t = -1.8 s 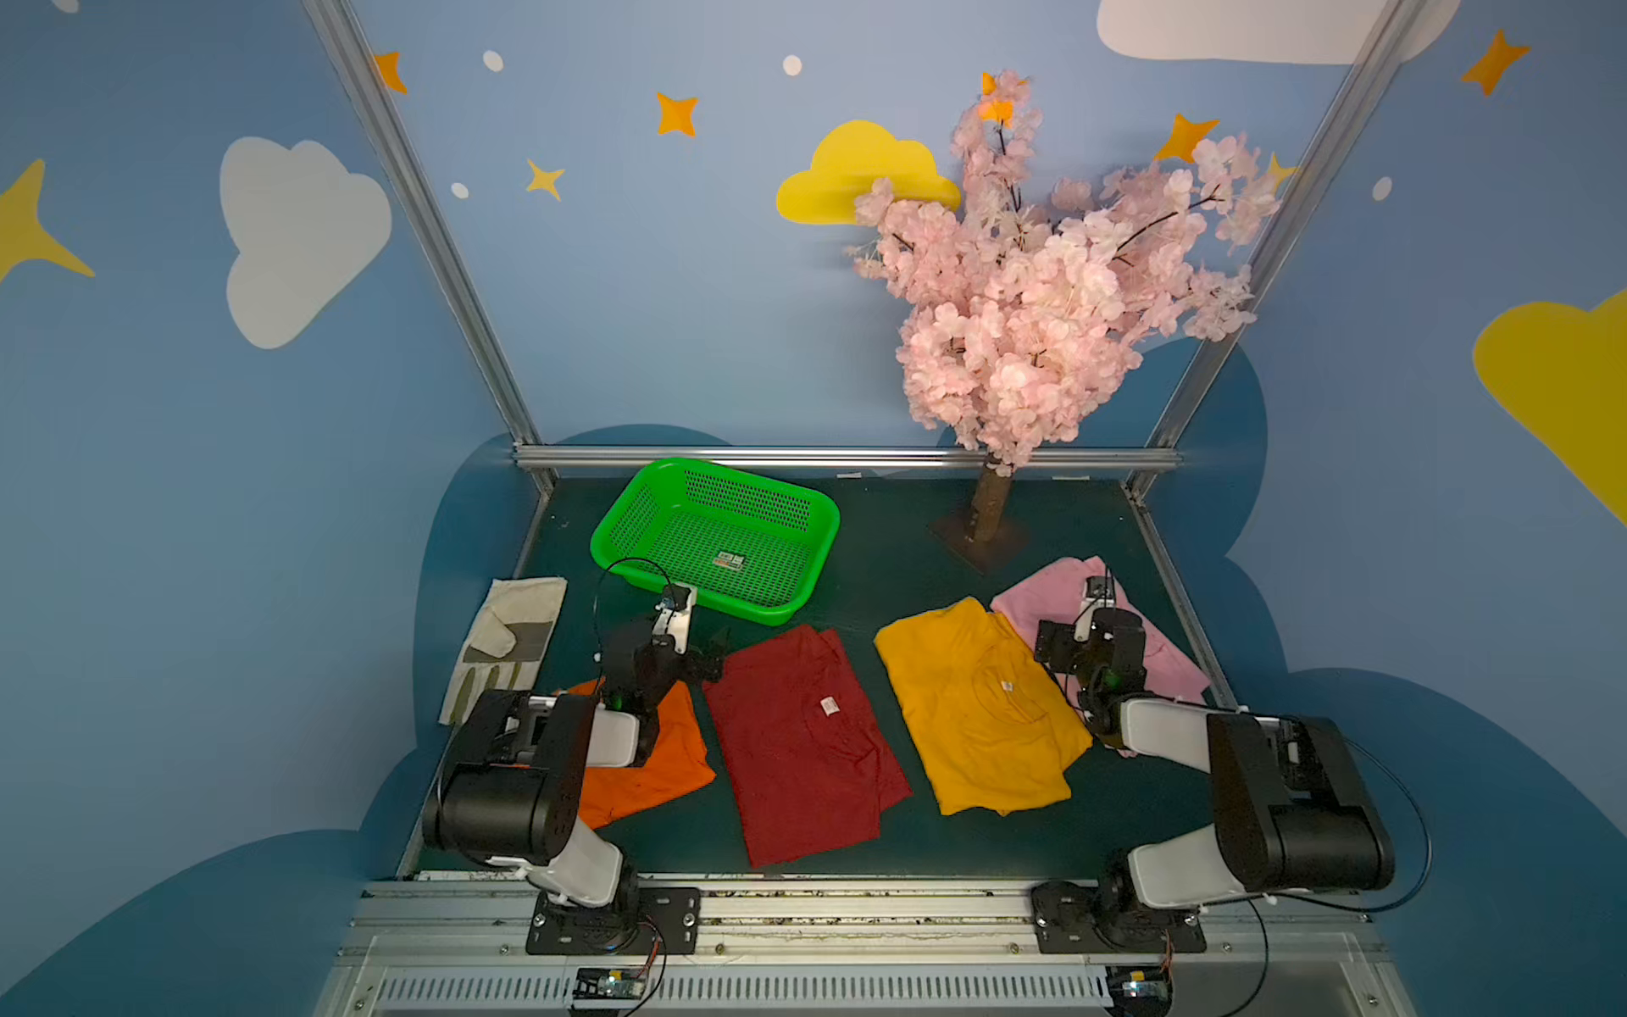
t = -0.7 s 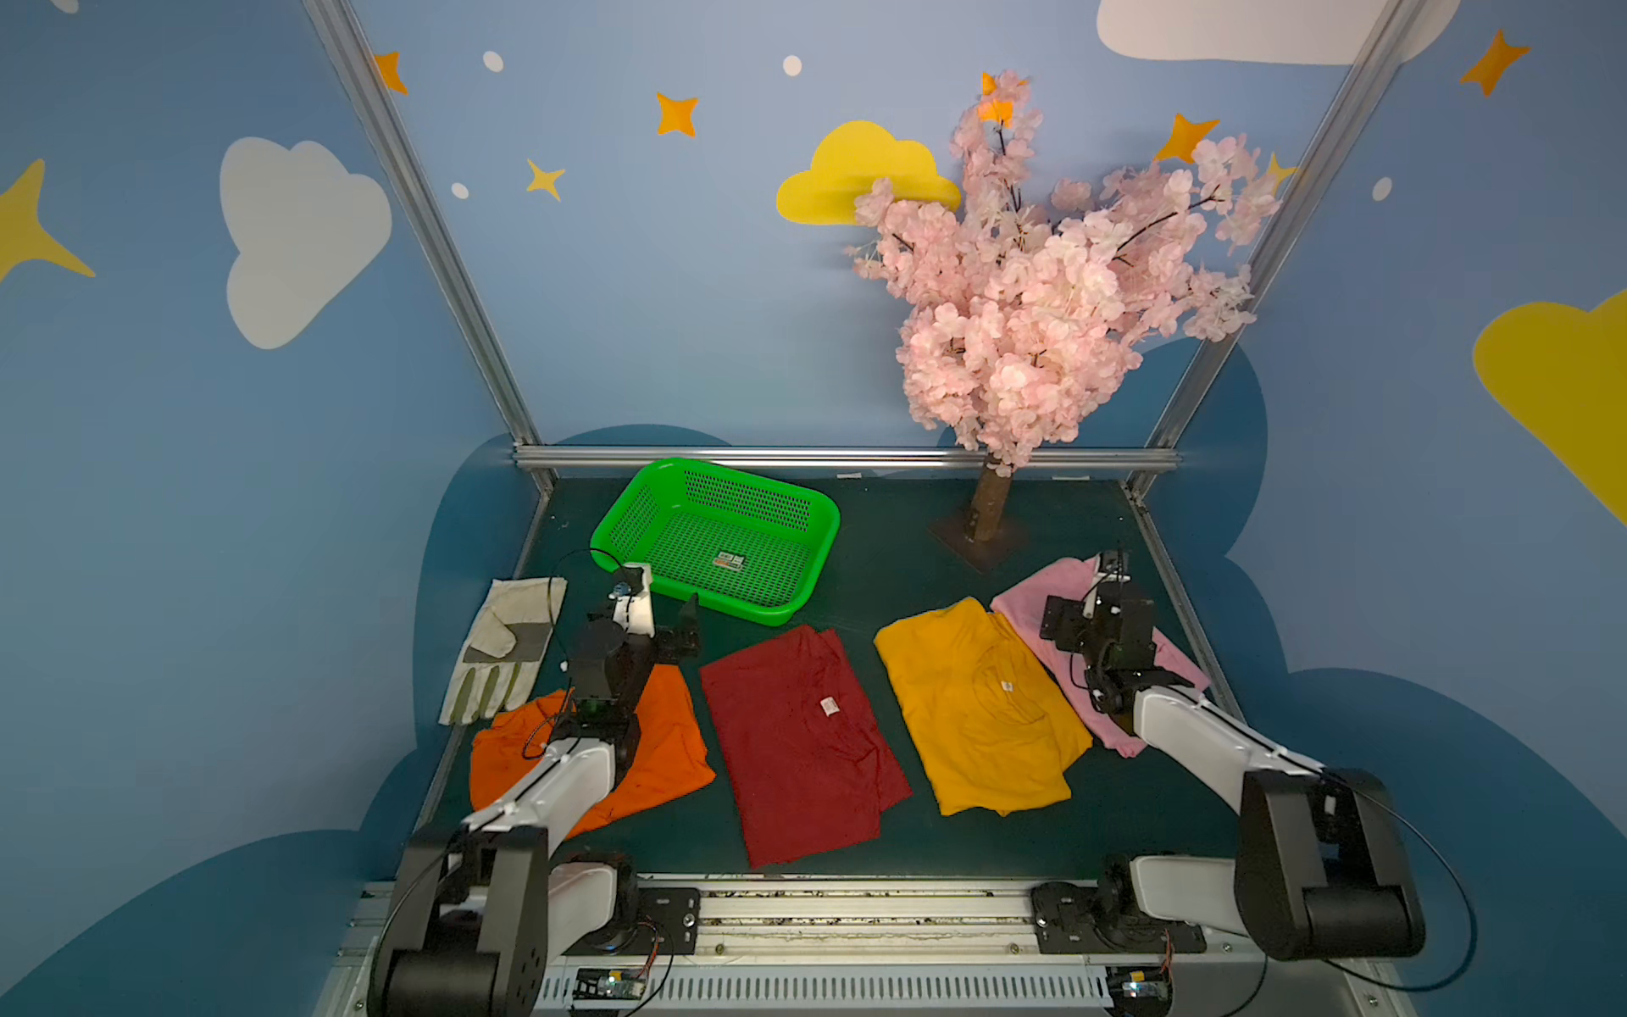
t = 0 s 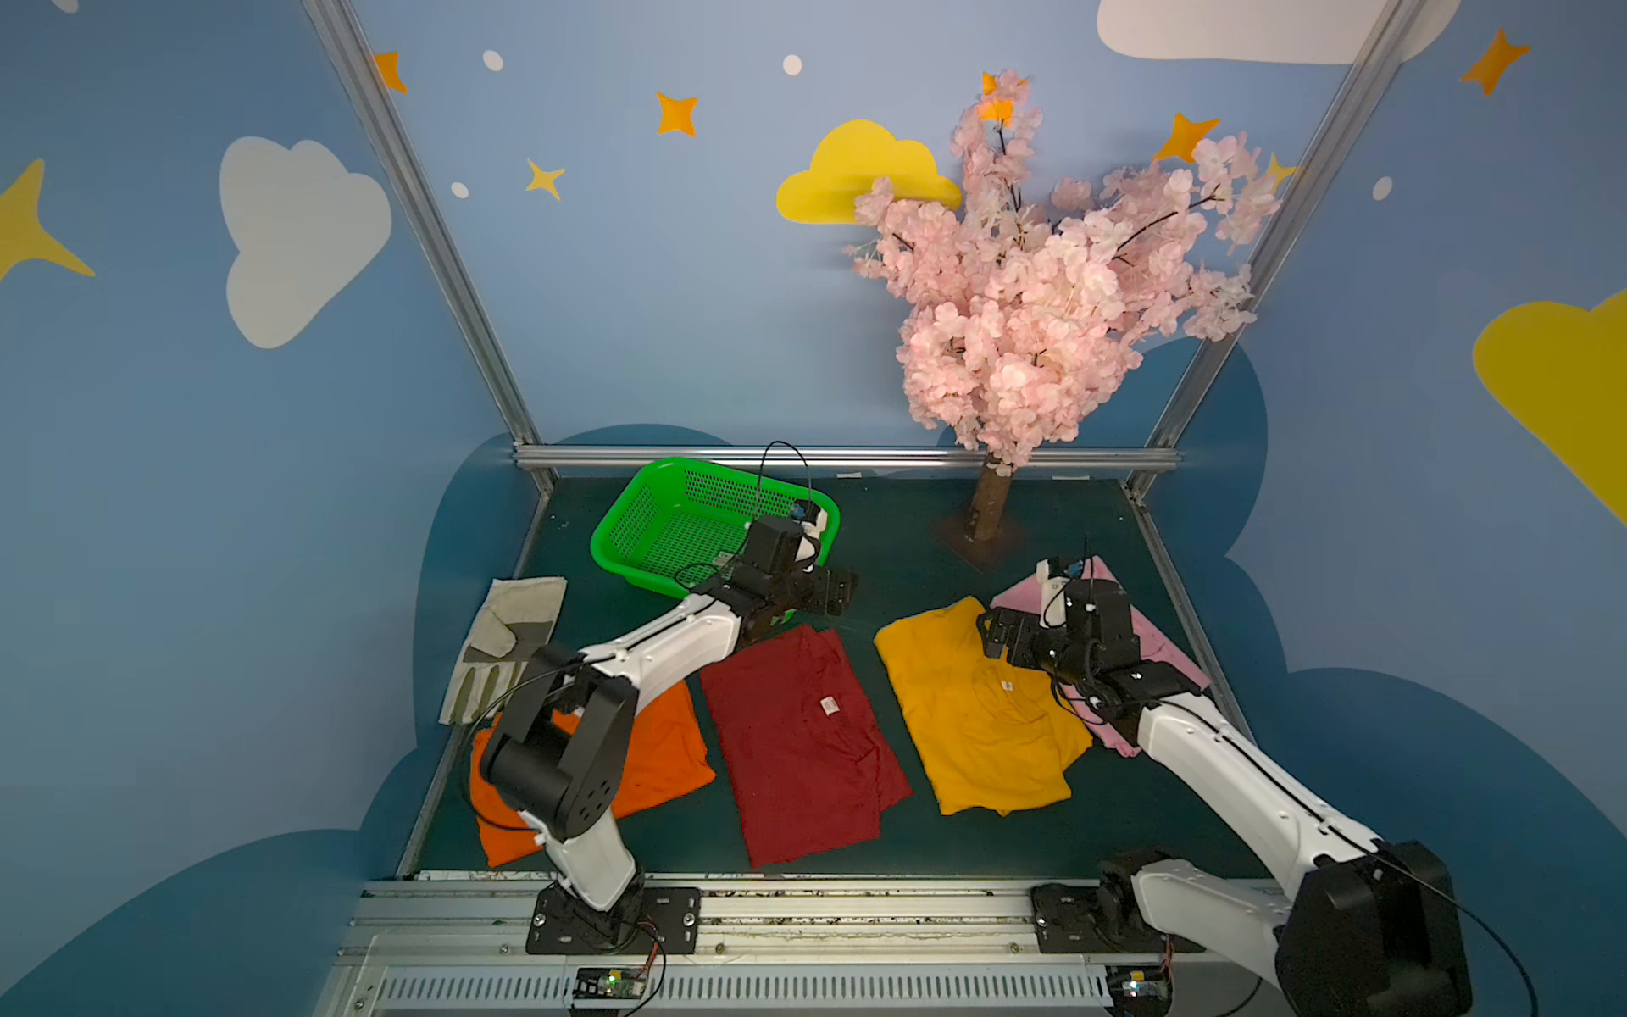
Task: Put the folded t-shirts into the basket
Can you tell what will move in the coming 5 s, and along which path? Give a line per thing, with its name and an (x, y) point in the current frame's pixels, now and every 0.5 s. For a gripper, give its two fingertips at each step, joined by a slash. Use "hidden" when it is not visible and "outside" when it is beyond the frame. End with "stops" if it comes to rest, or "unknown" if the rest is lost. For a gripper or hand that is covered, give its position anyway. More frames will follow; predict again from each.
green plastic basket: (717, 539) (718, 539) (719, 539) (725, 542) (793, 542) stops
dark red folded t-shirt: (801, 742) (801, 742) (801, 742) (801, 742) (801, 742) (801, 742) (808, 741) (830, 740) (829, 736) (843, 736) (859, 737)
left gripper: (844, 610)/(854, 580) (871, 607)/(883, 578) (865, 599)/(876, 573) (854, 590)/(864, 570) (923, 559)/(933, 539) (854, 632)/(866, 600) (806, 707)/(819, 675) (802, 759)/(814, 725) (801, 781)/(813, 747) (829, 803)/(843, 772) (833, 767)/(848, 733)
right gripper: (986, 653)/(984, 615) (986, 668)/(984, 631) (982, 680)/(980, 645) (974, 689)/(971, 653) (953, 702)/(951, 666) (902, 791)/(890, 756) (893, 808)/(878, 774) (918, 765)/(906, 731) (904, 724)/(892, 698) (919, 698)/(909, 677) (937, 686)/(931, 668)

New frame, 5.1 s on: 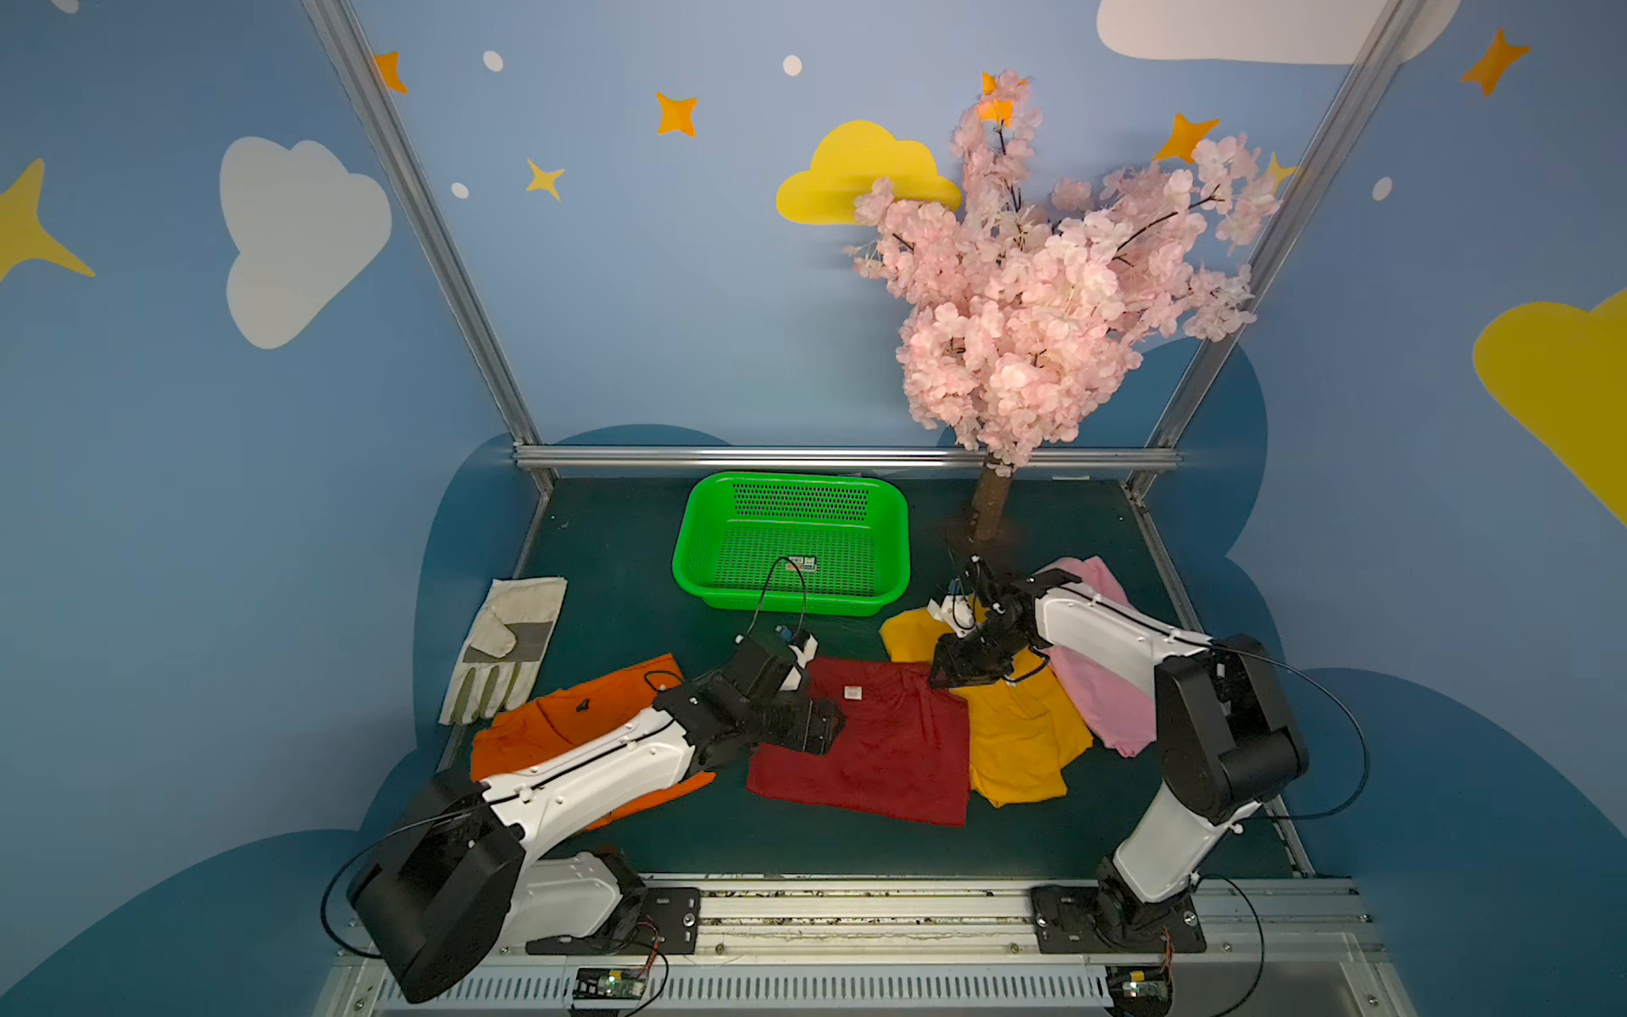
dark red folded t-shirt: (859, 737) (859, 737) (859, 737) (859, 737) (858, 737) (857, 737) (861, 733) (845, 686) (809, 573) (793, 514) (794, 516)
left gripper: (826, 753)/(841, 717) (786, 709)/(796, 674) (793, 698)/(805, 663) (798, 693)/(811, 658) (794, 690)/(805, 661) (791, 693)/(799, 671) (781, 706)/(789, 685) (760, 684)/(765, 663) (737, 575)/(740, 555) (726, 508)/(729, 488) (733, 506)/(735, 489)
right gripper: (936, 686)/(930, 669) (928, 694)/(923, 676) (930, 694)/(928, 673) (930, 696)/(930, 673) (932, 699)/(932, 678) (931, 699)/(931, 679) (935, 688)/(930, 670) (931, 668)/(920, 650) (912, 578)/(902, 558) (875, 522)/(867, 500) (866, 521)/(858, 501)

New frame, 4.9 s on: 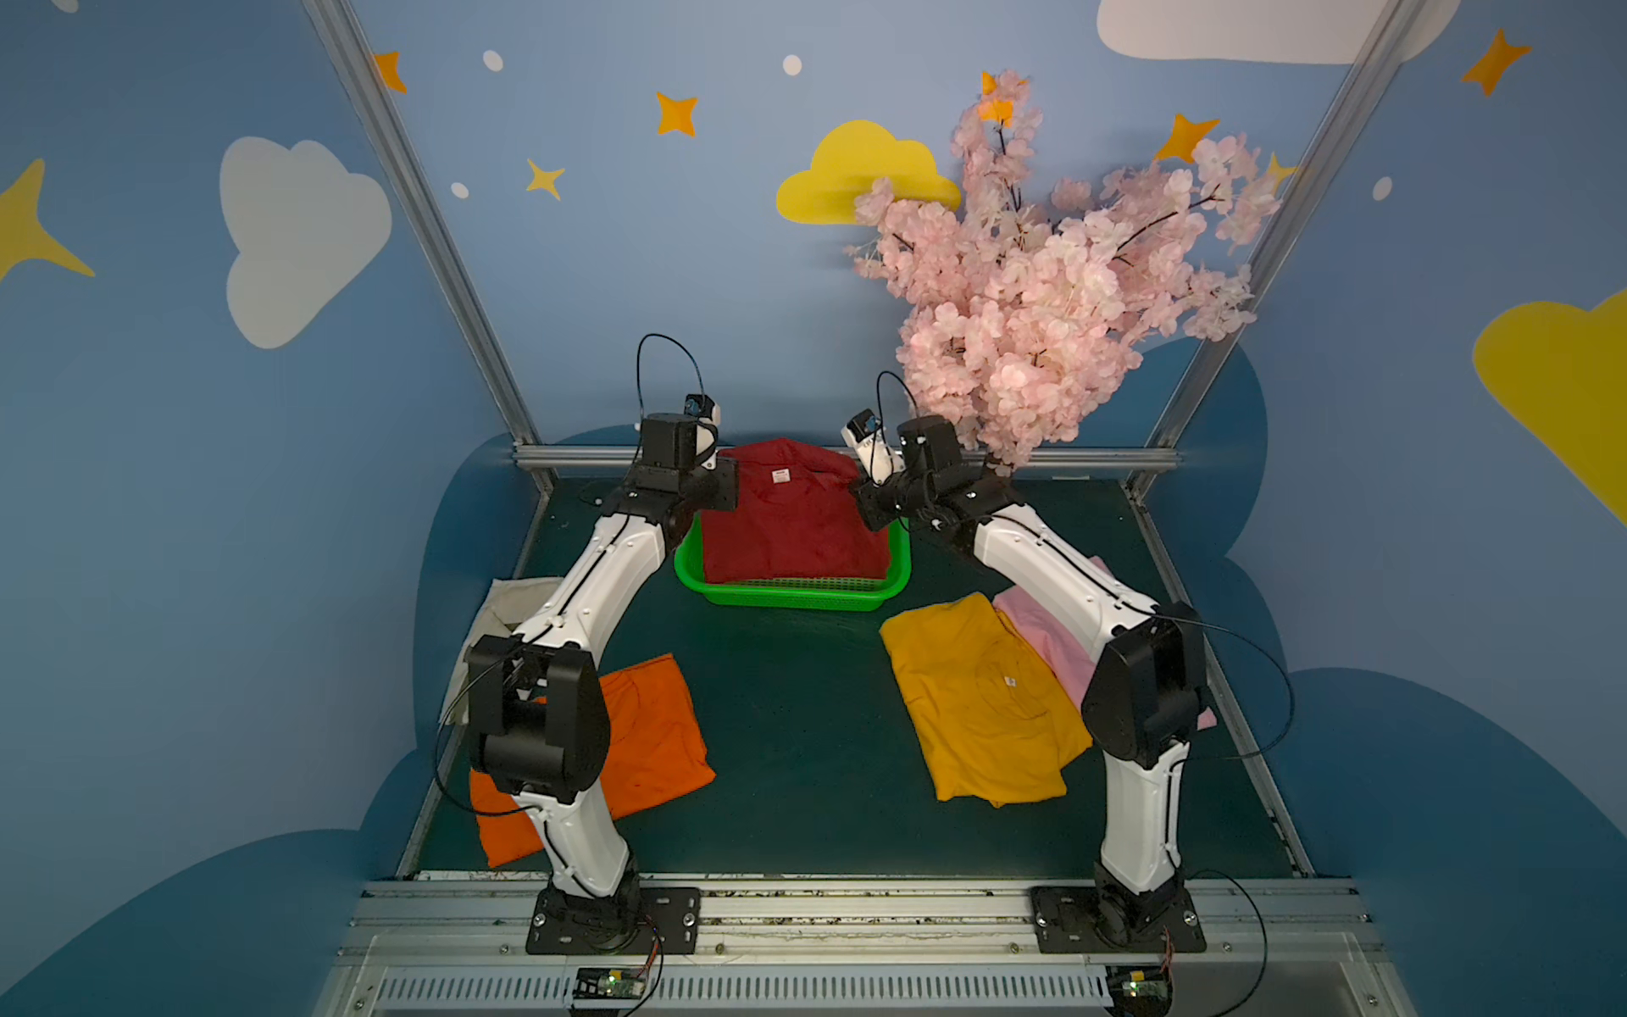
yellow folded t-shirt: (984, 702) (984, 702) (984, 702) (984, 702) (984, 702) (975, 706) (933, 730) (905, 745) (907, 747) (899, 745) (882, 744)
left gripper: (732, 503)/(735, 486) (737, 526)/(740, 508) (744, 523)/(748, 500) (747, 533)/(754, 504) (755, 589)/(766, 552) (776, 707)/(788, 667) (767, 733)/(776, 694) (773, 760)/(786, 722) (817, 763)/(833, 728) (837, 789)/(855, 757) (797, 773)/(812, 737)
right gripper: (867, 519)/(859, 498) (862, 539)/(852, 516) (857, 544)/(847, 518) (860, 555)/(846, 524) (882, 606)/(862, 569) (914, 729)/(897, 692) (894, 763)/(871, 731) (900, 778)/(872, 750) (946, 765)/(931, 737) (956, 731)/(948, 705) (943, 708)/(934, 675)

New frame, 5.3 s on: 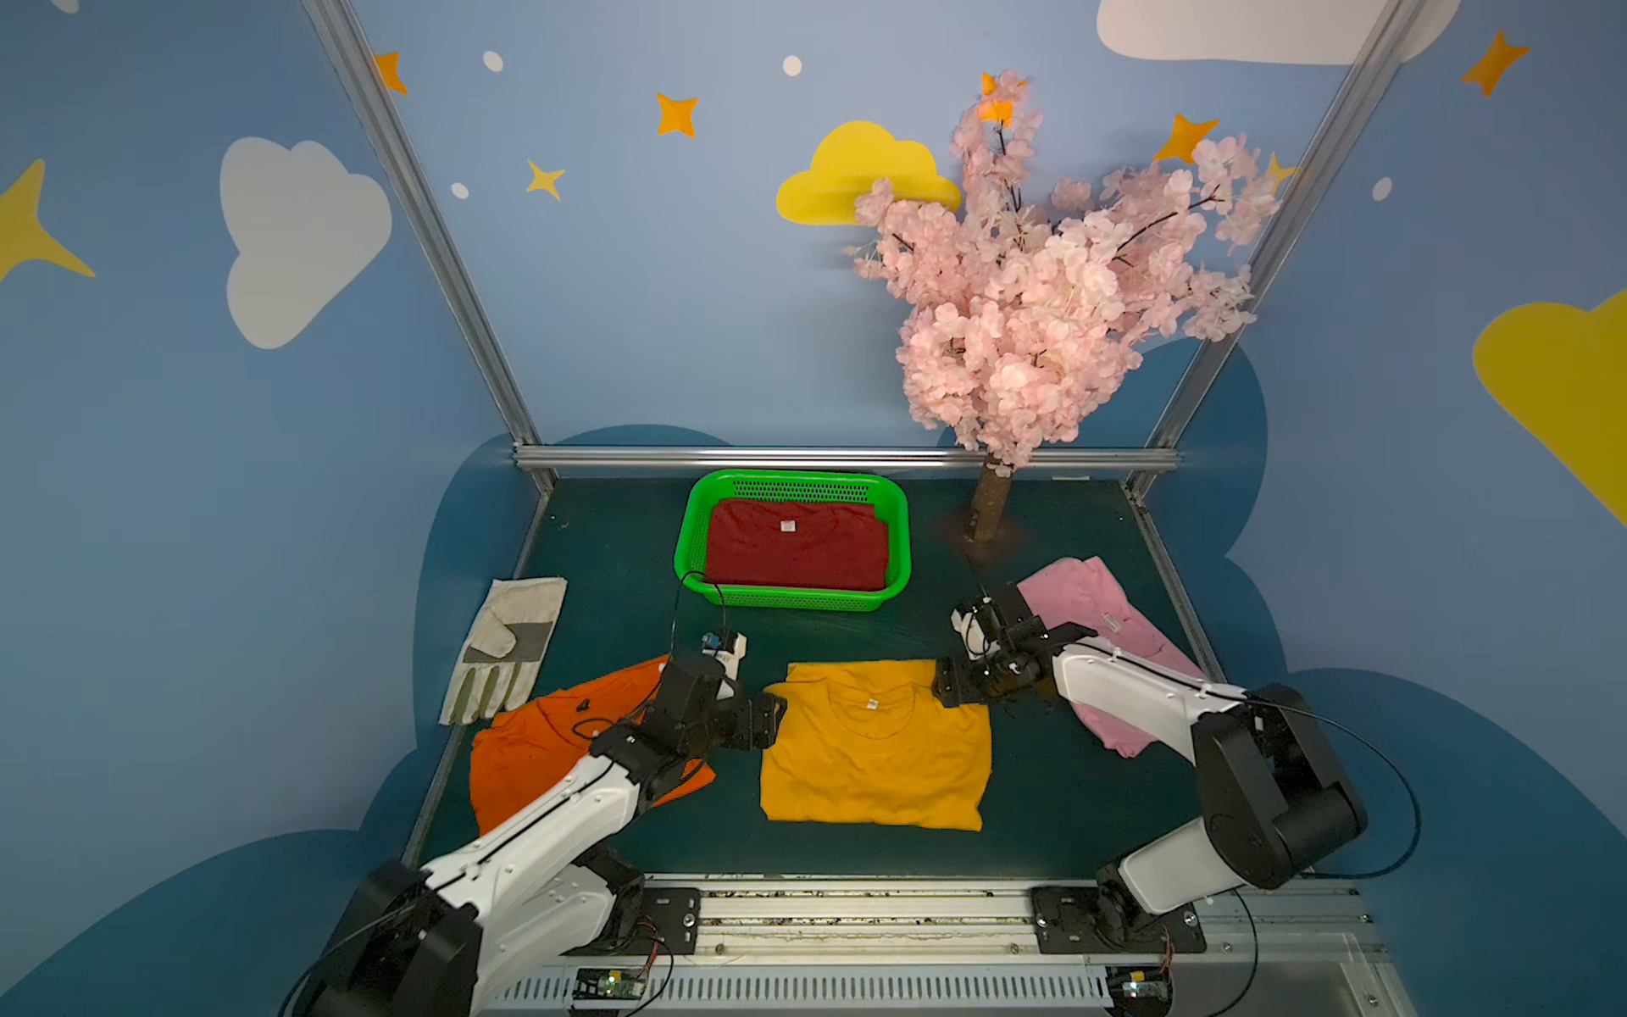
yellow folded t-shirt: (875, 745) (875, 745) (875, 745) (875, 747) (852, 693) (815, 583) (794, 501) (795, 507) (794, 525) stops
left gripper: (770, 745)/(783, 704) (796, 727)/(808, 692) (803, 714)/(813, 689) (788, 727)/(796, 702) (766, 695)/(774, 666) (736, 587)/(740, 562) (725, 496)/(727, 476) (735, 494)/(737, 474) (738, 503)/(741, 480) (749, 516)/(756, 487) (786, 578)/(797, 544)
right gripper: (946, 707)/(936, 669) (943, 714)/(936, 676) (943, 709)/(936, 684) (948, 707)/(941, 681) (938, 679)/(927, 653) (910, 583)/(899, 558) (865, 508)/(860, 482) (851, 508)/(845, 485) (848, 525)/(839, 499) (860, 545)/(850, 514) (918, 600)/(905, 566)

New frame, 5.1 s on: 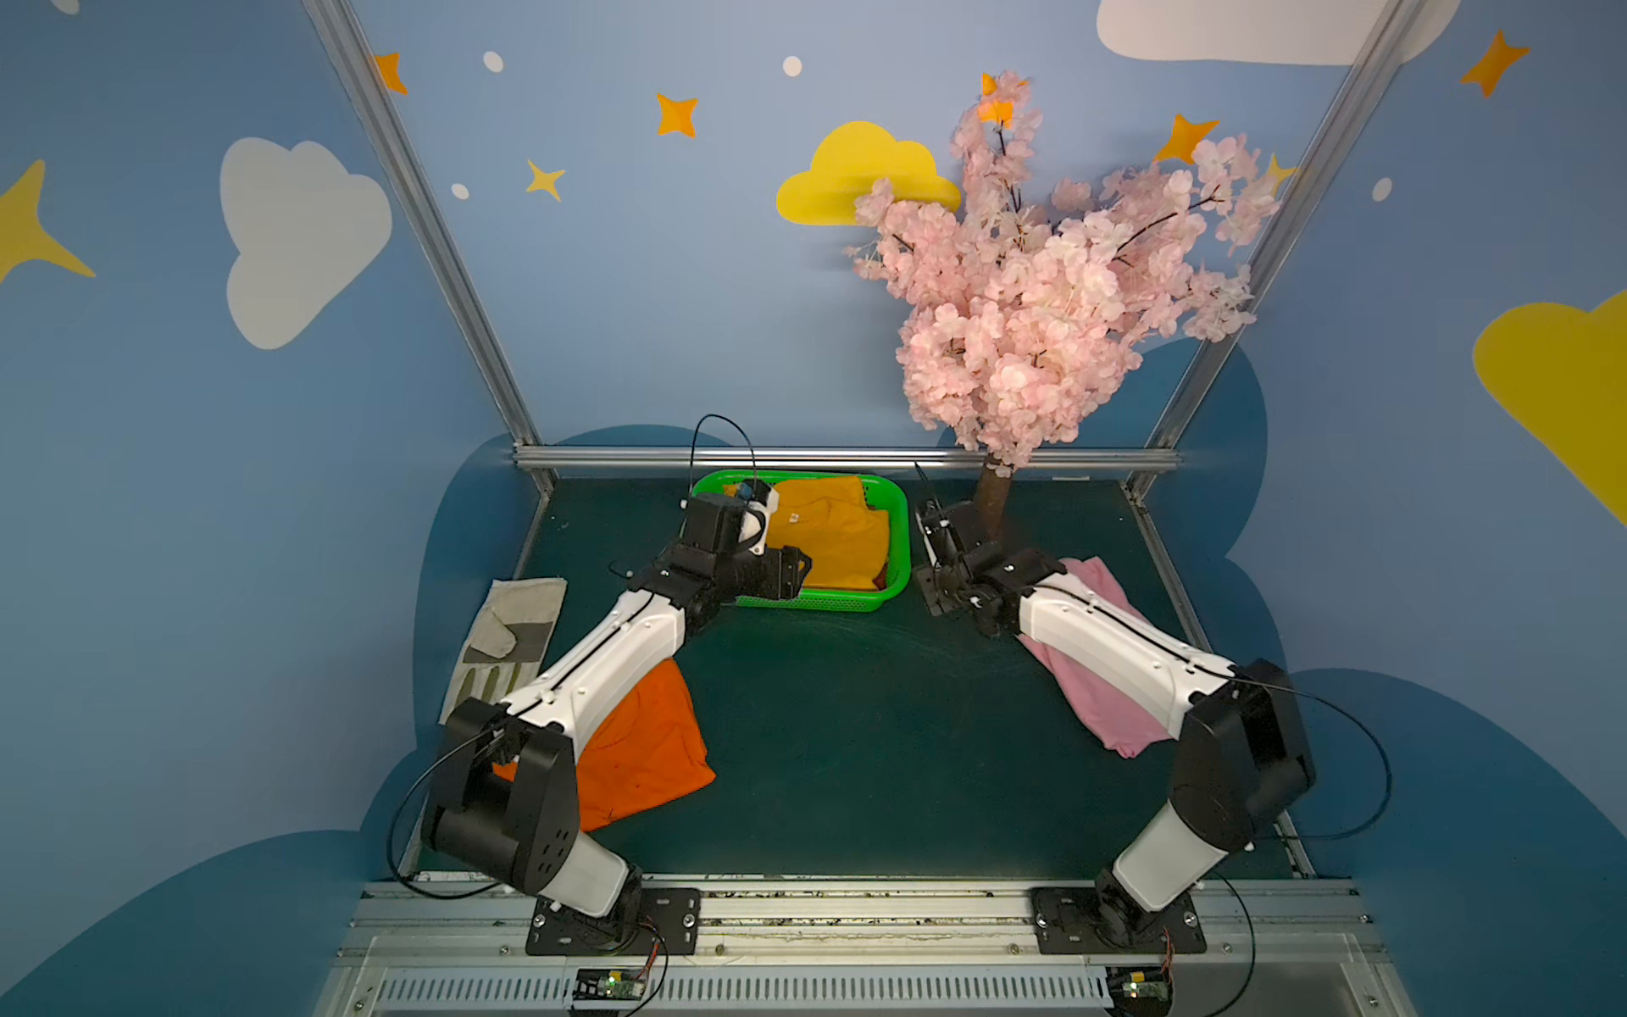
pink folded t-shirt: (1103, 653) (1103, 654) (1093, 660) (1027, 683) (1001, 693) (954, 710) (910, 732) (910, 733) (910, 734) (907, 735) (889, 716)
left gripper: (796, 595)/(808, 559) (818, 674)/(834, 639) (811, 684)/(827, 648) (788, 712)/(803, 673) (789, 722)/(803, 682) (793, 730)/(806, 692) (801, 740)/(813, 702) (816, 735)/(831, 701) (818, 727)/(830, 700) (813, 722)/(824, 699) (796, 707)/(809, 683)
right gripper: (933, 615)/(920, 580) (1013, 626)/(1011, 596) (995, 639)/(992, 616) (943, 701)/(935, 672) (924, 695)/(920, 671) (895, 714)/(888, 687) (905, 676)/(902, 641) (967, 660)/(976, 630) (961, 667)/(965, 645) (960, 672)/(956, 655) (957, 668)/(947, 649)

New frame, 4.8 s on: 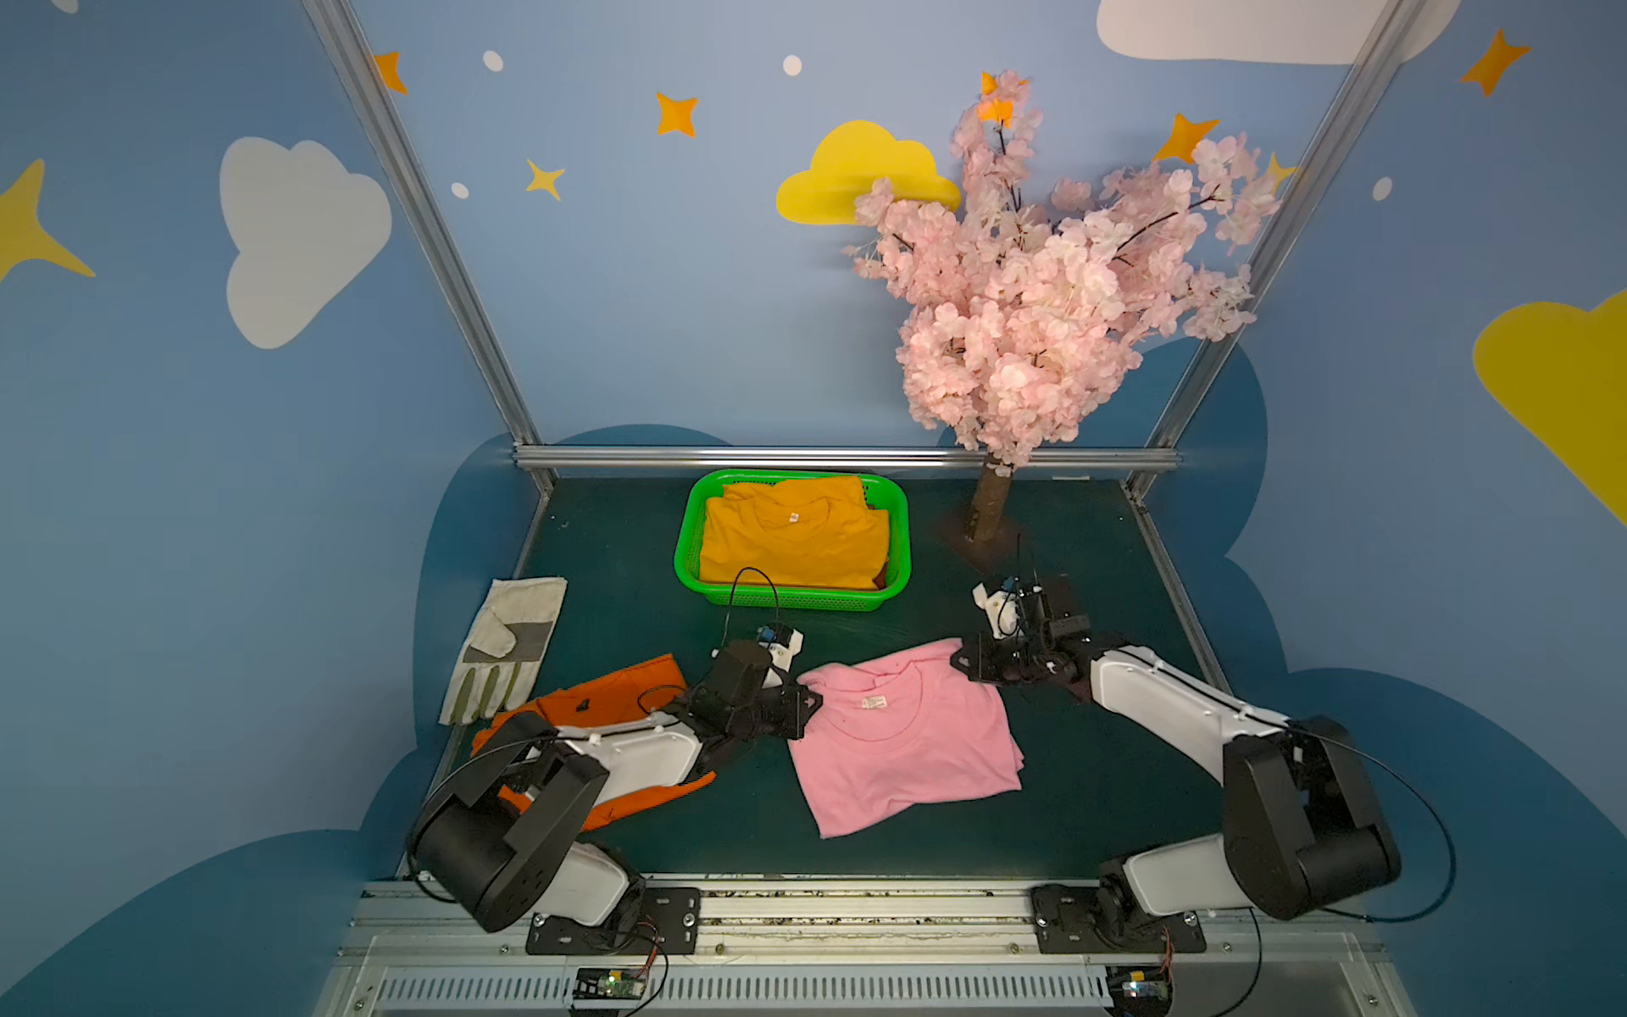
pink folded t-shirt: (902, 735) (875, 694) (830, 593) (786, 516) (793, 496) (793, 521) (795, 532) stops
orange folded t-shirt: (590, 758) (590, 758) (590, 758) (590, 758) (590, 758) (590, 758) (590, 758) (590, 758) (592, 756) (595, 753) (742, 731)
left gripper: (806, 722)/(819, 699) (786, 689)/(798, 664) (743, 583)/(752, 558) (709, 509)/(712, 486) (724, 486)/(727, 465) (725, 501)/(727, 481) (733, 509)/(736, 489) (727, 525)/(727, 493) (720, 603)/(717, 564) (722, 698)/(715, 657) (869, 742)/(875, 706)
right gripper: (961, 674)/(953, 656) (953, 661)/(941, 641) (926, 576)/(913, 554) (877, 511)/(870, 486) (854, 488)/(849, 465) (852, 506)/(849, 483) (845, 523)/(841, 498) (852, 540)/(843, 507) (859, 596)/(848, 557) (869, 666)/(856, 623) (948, 702)/(947, 659)

